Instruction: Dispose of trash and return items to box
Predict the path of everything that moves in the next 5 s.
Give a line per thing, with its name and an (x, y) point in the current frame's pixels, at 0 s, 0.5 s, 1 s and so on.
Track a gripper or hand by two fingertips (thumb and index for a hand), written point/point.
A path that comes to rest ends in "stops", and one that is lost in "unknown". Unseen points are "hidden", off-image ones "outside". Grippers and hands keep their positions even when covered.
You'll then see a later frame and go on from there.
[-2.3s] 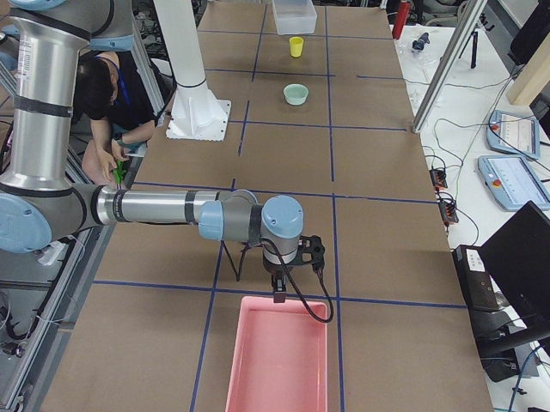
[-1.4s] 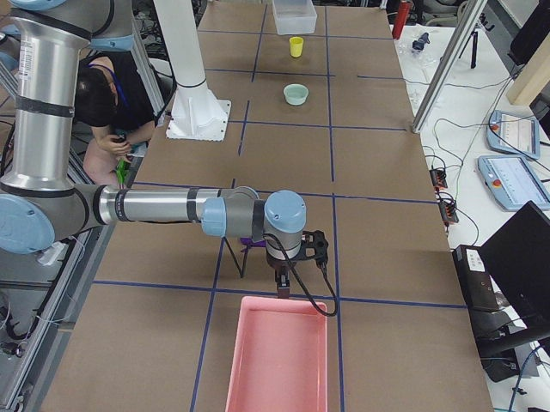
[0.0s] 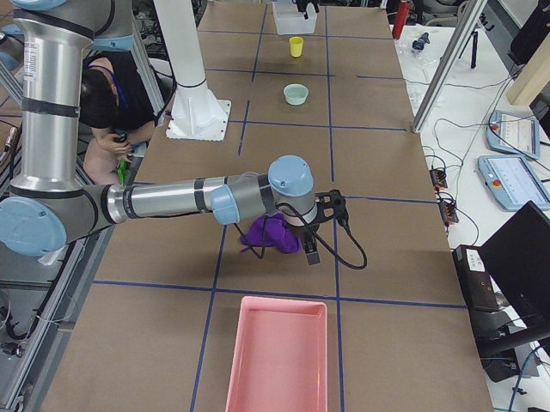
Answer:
yellow cup: (296, 46) (296, 46) (296, 46) (296, 46) (298, 26) (300, 7) (298, 6) (296, 8) (291, 14) (289, 19) (290, 20)
robot's left gripper: (318, 17)/(308, 23) (305, 35)/(300, 41) (299, 41)/(298, 44) (298, 42)/(298, 42) (295, 27)/(295, 27) (304, 2)/(303, 2) outside (300, 6)/(300, 7) (296, 15)/(295, 15) (294, 18)/(292, 19) (303, 13)/(293, 18)

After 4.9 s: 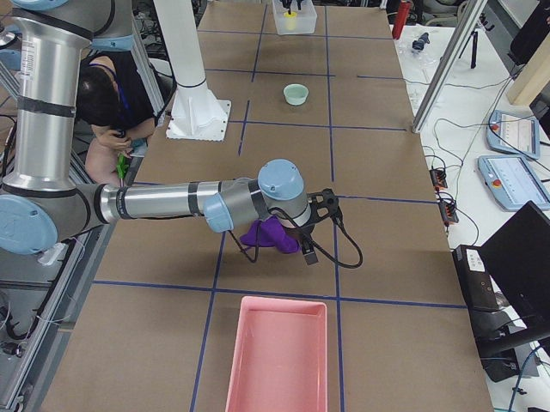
purple cloth: (271, 233) (271, 233) (271, 233) (271, 233) (271, 233) (279, 246) (292, 264) (298, 289) (283, 338) (277, 357) (277, 357)
hand on the left: (125, 137)/(130, 144) (125, 137)/(130, 144) (125, 136)/(130, 143) (125, 137)/(130, 143) (125, 137)/(130, 143) (125, 137)/(130, 143) (125, 137)/(130, 143) (125, 136)/(130, 142) (123, 135)/(129, 142) (120, 133)/(122, 142) (117, 132)/(117, 141)
robot's left gripper: (299, 15)/(291, 19) (319, 4)/(307, 10) outside/(318, 4) outside/(320, 4) outside/(319, 3) outside/(319, 3) outside/(320, 2) outside/(321, 1) outside/(325, 1) (331, 9)/(325, 16) (312, 43)/(312, 48)
robot's right gripper: (304, 232)/(313, 259) (304, 218)/(315, 244) (290, 210)/(296, 234) (279, 212)/(282, 231) (274, 228)/(276, 234) (279, 233)/(279, 234) (290, 244)/(291, 245) (311, 280)/(313, 282) (284, 328)/(290, 342) (287, 312)/(298, 346) (290, 307)/(301, 341)

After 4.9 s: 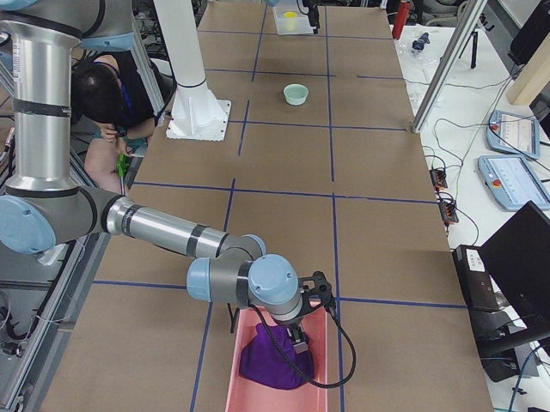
pale green bowl: (296, 94) (296, 94) (295, 91) (294, 88) (295, 78) (305, 39) (308, 12) (299, 7) (291, 1) (290, 5) (290, 10)
robot's left gripper: (318, 32)/(316, 38) (295, 72)/(297, 76) (290, 89)/(292, 93) (291, 92)/(292, 93) (296, 77)/(296, 77) (316, 36)/(315, 36) (313, 3)/(313, 3) outside outside outside (293, 0)/(290, 3)

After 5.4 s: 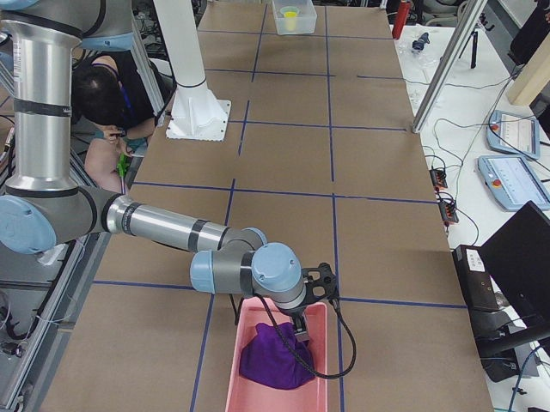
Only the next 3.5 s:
robot's left gripper: outside/(293, 2) outside outside/(299, 1) outside/(292, 2) stops
robot's right gripper: (296, 296)/(304, 330) (302, 284)/(308, 318) (295, 290)/(300, 323) (282, 279)/(284, 311) (278, 275)/(280, 308) (277, 276)/(279, 308) (276, 273)/(280, 304) (276, 272)/(280, 303)

